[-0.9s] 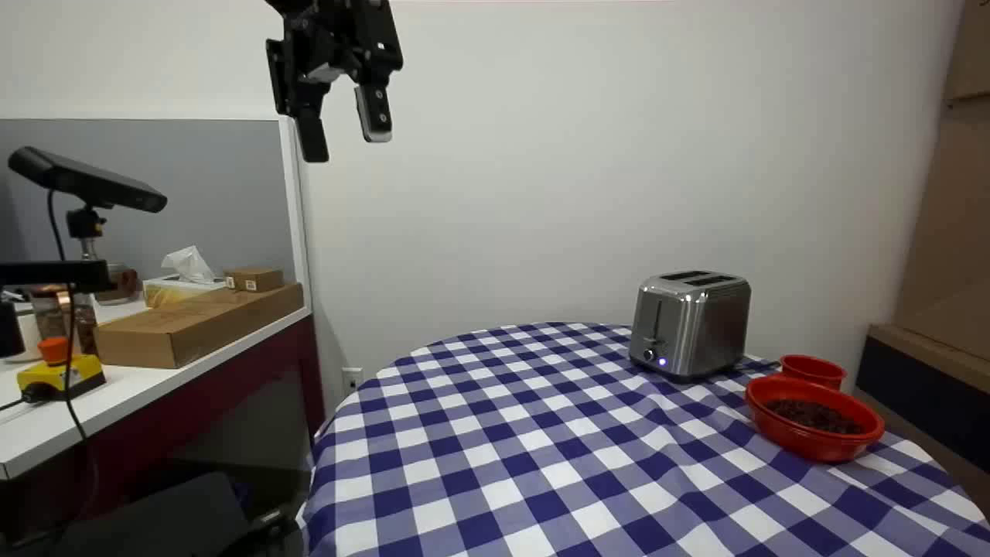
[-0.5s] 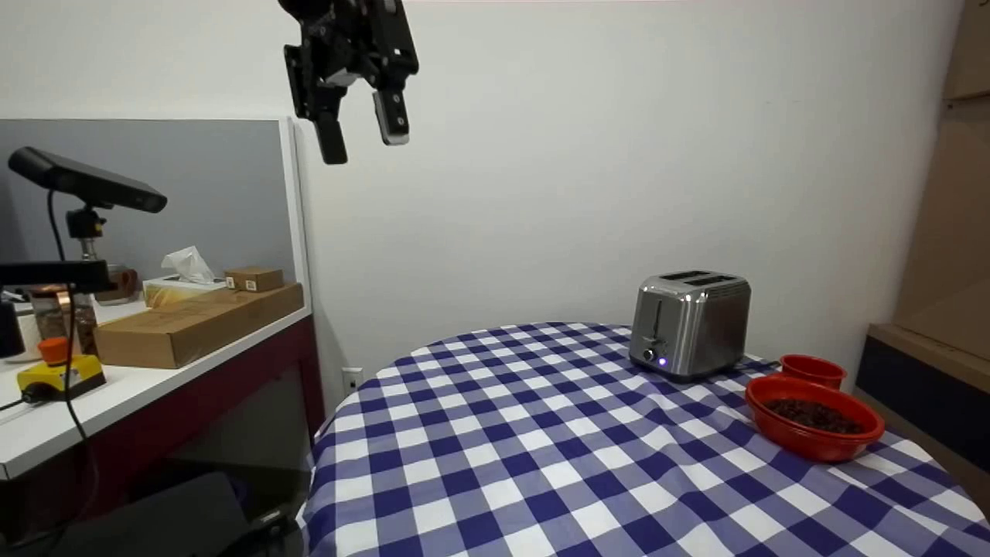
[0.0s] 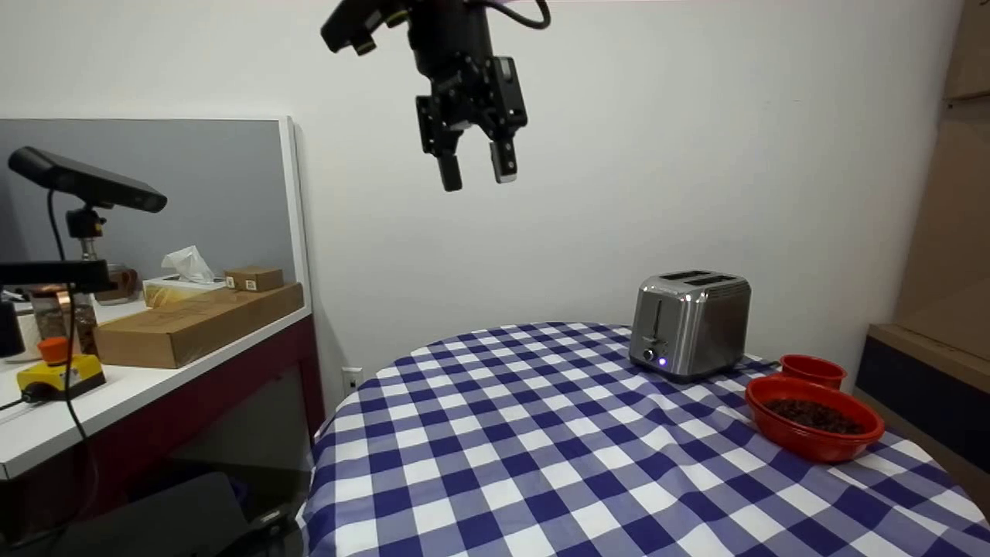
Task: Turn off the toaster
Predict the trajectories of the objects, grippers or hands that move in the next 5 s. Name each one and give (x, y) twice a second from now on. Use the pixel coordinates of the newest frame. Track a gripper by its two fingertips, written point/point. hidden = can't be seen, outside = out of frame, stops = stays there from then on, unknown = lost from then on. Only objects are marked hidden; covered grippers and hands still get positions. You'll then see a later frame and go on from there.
gripper: (507, 182)/(458, 191) (607, 221)/(558, 232) (639, 260)/(598, 260) (657, 288)/(617, 285) (671, 314)/(632, 311) (682, 338)/(644, 335) (691, 349)/(654, 346) (687, 354)/(651, 351) (694, 368)/(657, 365) stops

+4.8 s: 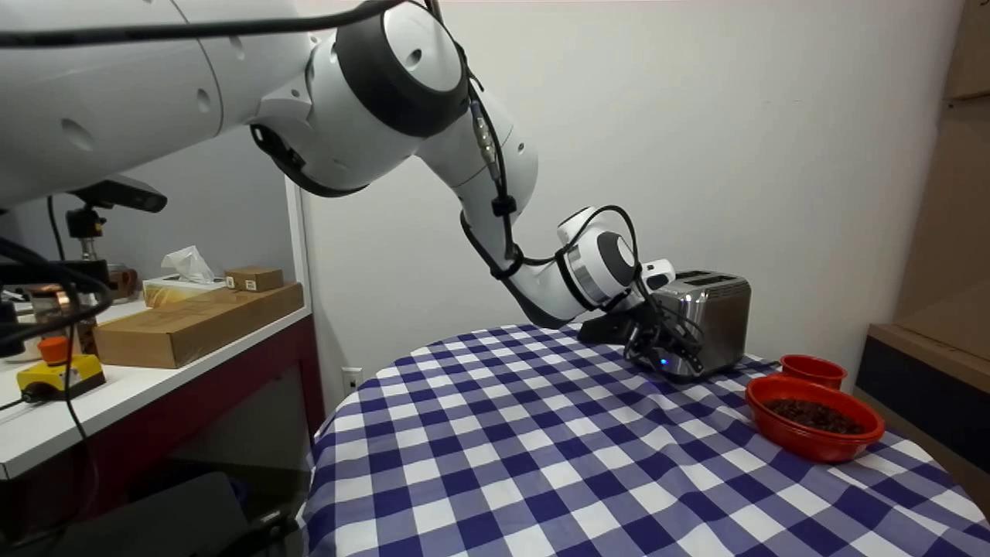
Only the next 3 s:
gripper: (698, 372)/(662, 368) (699, 369)/(664, 365) (695, 370)/(660, 366) (695, 368)/(661, 364) (695, 377)/(661, 373) (654, 352)/(618, 349) (606, 321)/(567, 315)

